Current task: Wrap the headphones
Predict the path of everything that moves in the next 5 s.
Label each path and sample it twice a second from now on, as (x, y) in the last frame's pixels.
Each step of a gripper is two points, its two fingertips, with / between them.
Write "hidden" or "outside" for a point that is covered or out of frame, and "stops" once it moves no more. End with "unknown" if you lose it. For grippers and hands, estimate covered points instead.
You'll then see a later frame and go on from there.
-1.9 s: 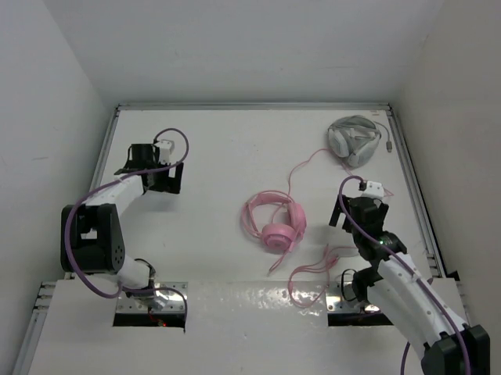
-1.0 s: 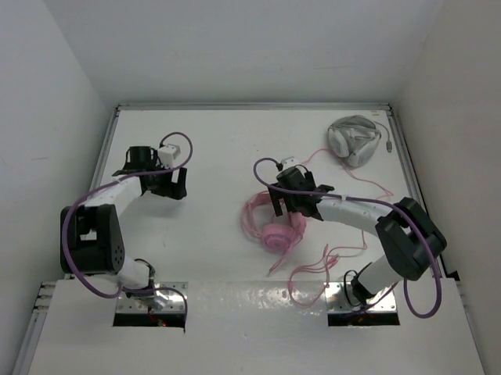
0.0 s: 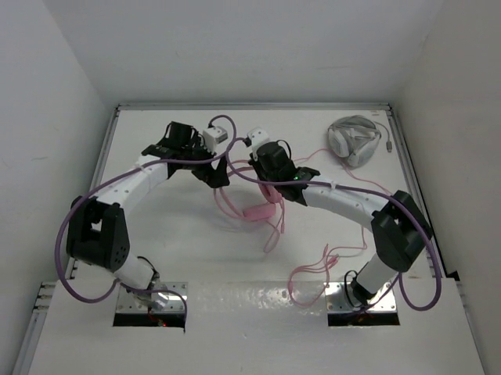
pink headphones: (250, 195) (242, 192) (226, 165) (227, 143) (226, 144) (214, 149) (227, 166) (244, 184) (248, 189) (236, 159) (232, 150)
robot's left gripper: (214, 170)/(229, 183) (215, 176)/(217, 178) (193, 159)/(196, 159) (193, 136)/(196, 136) (194, 138)/(196, 139) (183, 137)/(186, 137) (209, 155)/(211, 157) (226, 164)/(228, 166) (228, 168)/(230, 170) (207, 132)/(209, 133) (198, 133)/(201, 134)
robot's right gripper: (261, 167)/(262, 166) (248, 168)/(252, 165) (255, 171)/(276, 151) (256, 228)/(270, 206) (259, 200)/(260, 199) (232, 217)/(232, 216) (260, 180)/(260, 179) (267, 146)/(268, 145) (269, 151)/(287, 137) (252, 169)/(270, 154) (263, 160)/(282, 147)

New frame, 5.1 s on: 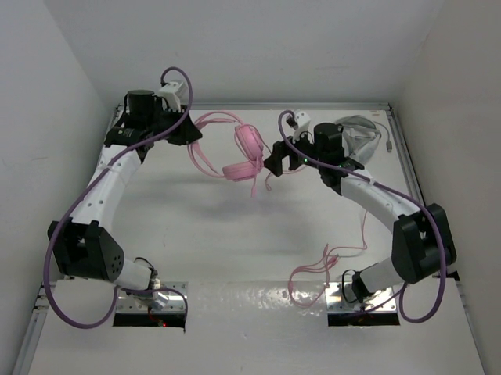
pink headphones: (231, 149) (228, 149) (226, 149) (227, 152) (233, 154) (232, 154) (233, 156) (234, 159) (225, 175) (224, 161) (224, 153)
robot's left gripper: (198, 133)/(201, 134) (195, 138)/(198, 138) (195, 138)/(197, 138) (197, 141)/(200, 142) (197, 143)/(208, 148) (193, 137)/(199, 140) (191, 138)/(202, 143) (198, 144)/(200, 145) (202, 163)/(204, 163) (204, 156)/(206, 156) (205, 147)/(206, 147)
robot's right gripper: (263, 162)/(282, 149) (275, 162)/(294, 150) (240, 156)/(263, 135) (243, 141)/(250, 134) (247, 141)/(254, 135) (246, 140)/(253, 134) (245, 141)/(253, 135) (241, 147)/(256, 134) (227, 138)/(244, 118) (274, 179)/(293, 161) (256, 187)/(271, 170)

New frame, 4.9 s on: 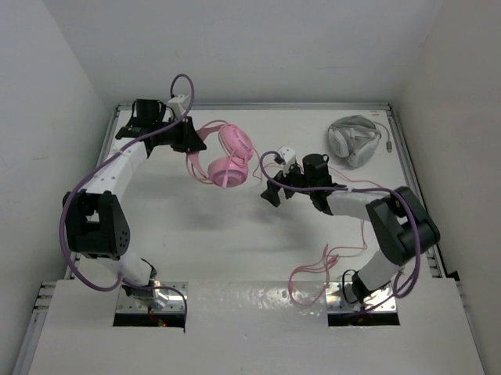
pink headphones: (225, 155) (223, 144) (216, 123) (181, 112) (176, 122) (204, 142) (215, 162) (224, 173) (233, 181) (232, 175) (225, 140)
pink headphone cable: (323, 220) (321, 220) (316, 220) (297, 227) (280, 224) (287, 226) (296, 229) (301, 225) (302, 223) (303, 223) (300, 219)
robot's left gripper: (205, 146)/(206, 146) (208, 135)/(209, 135) (202, 119)/(204, 118) (172, 133)/(172, 132) (154, 139)/(155, 138) (166, 138)/(168, 138) (189, 142)/(191, 143) (194, 153)/(196, 154) (214, 161)/(215, 162) (216, 157)/(218, 157) (203, 125)/(205, 125)
robot's right gripper: (261, 195)/(276, 177) (237, 159)/(252, 145) (232, 167)/(233, 166) (231, 214)/(232, 214) (219, 226)/(219, 225) (232, 217)/(233, 216) (251, 184)/(252, 183) (264, 140)/(264, 139) (273, 125)/(273, 124) (258, 144)/(270, 136) (255, 179)/(271, 169)

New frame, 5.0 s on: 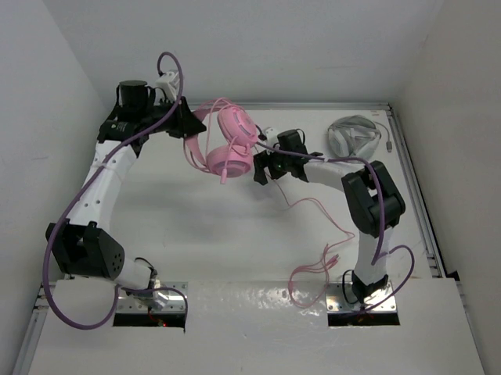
pink headphones: (225, 140) (180, 107) (173, 97) (163, 108) (211, 146) (232, 178) (237, 174) (232, 150) (216, 122) (200, 109) (173, 106)
pink headphone cable: (300, 219) (290, 216) (277, 220) (267, 223) (276, 229) (289, 219) (285, 213) (283, 212) (279, 201) (272, 194) (257, 209)
robot's left gripper: (203, 126)/(205, 127) (166, 106)/(167, 106) (153, 106)/(154, 105) (132, 124)/(134, 123) (173, 133)/(175, 133) (204, 151)/(206, 152) (223, 158)/(224, 160) (211, 137)/(213, 138) (192, 109)/(194, 110) (172, 104)/(174, 104) (149, 119)/(151, 118)
robot's right gripper: (255, 179)/(271, 169) (269, 192)/(278, 187) (255, 208)/(256, 207) (238, 223)/(238, 222) (236, 201)/(236, 200) (272, 131)/(272, 130) (283, 118)/(284, 117) (261, 158)/(271, 151) (268, 191)/(277, 186) (277, 200)/(278, 200) (246, 226)/(246, 225)

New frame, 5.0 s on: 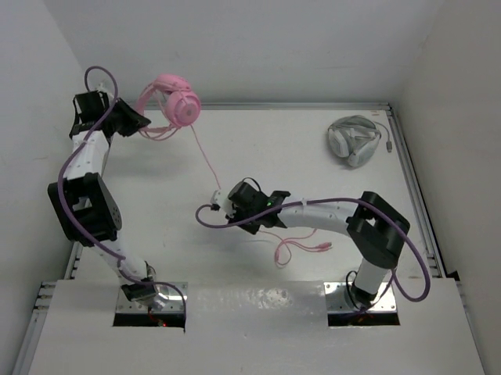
pink headphones: (172, 105) (188, 127) (225, 148) (242, 172) (251, 178) (252, 166) (236, 140) (220, 132) (200, 123) (213, 153) (225, 172)
pink headphone cable: (257, 209) (252, 211) (263, 204) (276, 183) (276, 177) (274, 172) (267, 159) (258, 156) (222, 161) (219, 169) (239, 189)
robot's left gripper: (149, 121)/(150, 120) (149, 136)/(151, 135) (192, 140)/(194, 141) (215, 150)/(217, 152) (226, 157)/(227, 158) (231, 140)/(233, 142) (213, 120)/(214, 120) (193, 119)/(195, 119) (178, 132)/(179, 131) (178, 145)/(180, 145) (190, 153)/(192, 155)
robot's right gripper: (244, 227)/(244, 226) (224, 230)/(224, 229) (233, 189)/(234, 188) (265, 123)/(266, 122) (273, 122)/(274, 122) (261, 164)/(272, 157) (262, 179)/(272, 174) (275, 192)/(277, 191) (234, 213)/(236, 211) (221, 206)/(222, 203) (238, 201)/(239, 198)

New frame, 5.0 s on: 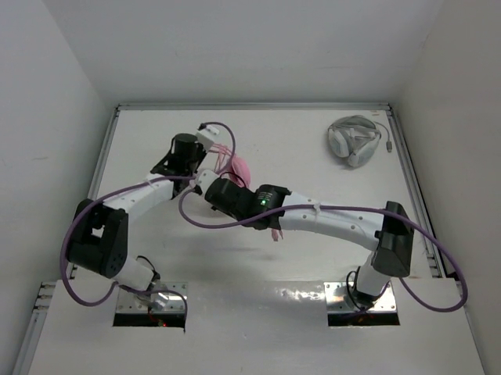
pink headphones: (224, 172) (235, 180) (241, 177) (247, 169) (249, 167) (247, 170) (244, 173) (243, 173) (242, 171) (250, 175) (275, 185)
pink headphone cable: (239, 189) (244, 182) (249, 171) (254, 161) (255, 160) (251, 162) (246, 164) (243, 164) (242, 162) (250, 167) (275, 178)
robot's left gripper: (188, 152)/(190, 153) (206, 158)/(207, 159) (210, 156)/(212, 158) (214, 157)/(216, 158) (221, 156)/(223, 158) (221, 165)/(223, 167) (213, 146)/(215, 148) (216, 148)/(218, 149) (216, 149)/(218, 150) (218, 149)/(221, 152) (221, 140)/(241, 158)
robot's right gripper: (237, 201)/(238, 198) (236, 181)/(237, 179) (253, 147)/(255, 145) (263, 144)/(265, 142) (260, 135)/(269, 127) (274, 137)/(283, 130) (260, 129)/(275, 121) (254, 150)/(270, 139) (250, 166)/(265, 155) (258, 165)/(264, 161) (286, 173)/(293, 169)

